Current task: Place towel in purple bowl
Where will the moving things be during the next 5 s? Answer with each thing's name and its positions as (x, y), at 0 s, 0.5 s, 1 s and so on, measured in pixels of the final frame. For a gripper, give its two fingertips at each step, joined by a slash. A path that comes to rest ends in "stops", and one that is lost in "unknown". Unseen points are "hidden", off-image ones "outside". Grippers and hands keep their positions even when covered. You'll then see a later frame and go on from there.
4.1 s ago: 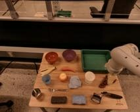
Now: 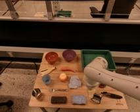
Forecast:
robot's right gripper: (90, 96)/(83, 79) (84, 98)/(78, 81) (83, 97)/(76, 81) (80, 93)/(74, 77) (78, 91)/(72, 77) (75, 90)/(69, 76) (77, 91)/(72, 78) (78, 91)/(73, 78) (79, 90)/(74, 80) (79, 88)/(77, 83) (78, 86)/(78, 85)

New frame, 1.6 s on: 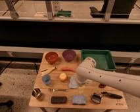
robot's right gripper: (80, 92)/(74, 77) (77, 91)/(71, 77) (75, 89)/(68, 76) (77, 90)/(72, 77) (79, 91)/(74, 78) (79, 90)/(75, 80) (79, 87)/(78, 84) (78, 85)/(78, 84) (79, 85)/(79, 85) (79, 83)/(79, 82) (79, 81)/(79, 80)

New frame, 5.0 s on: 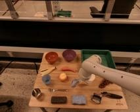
crumpled light blue towel: (76, 83) (75, 81) (74, 80) (73, 78) (72, 77) (71, 75) (70, 74) (69, 72) (68, 71) (67, 69) (66, 68)
robot's right gripper: (79, 81)/(79, 80) (78, 78)/(77, 77) (76, 77)/(75, 76) (74, 75)/(73, 74) (73, 74)/(72, 73) (71, 73)/(71, 72) (71, 71)/(71, 71) (70, 70)/(70, 69) (70, 69)/(70, 68) (70, 68)/(70, 67) (70, 67)/(70, 66)

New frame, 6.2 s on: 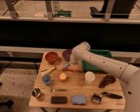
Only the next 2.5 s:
crumpled light blue towel: (67, 65) (66, 61) (65, 57) (64, 55) (64, 55) (65, 54)
robot's right gripper: (71, 64)/(70, 63) (70, 61)/(69, 60) (68, 56)/(68, 55) (67, 54)/(67, 53) (67, 53)/(67, 53) (67, 53)/(67, 52)

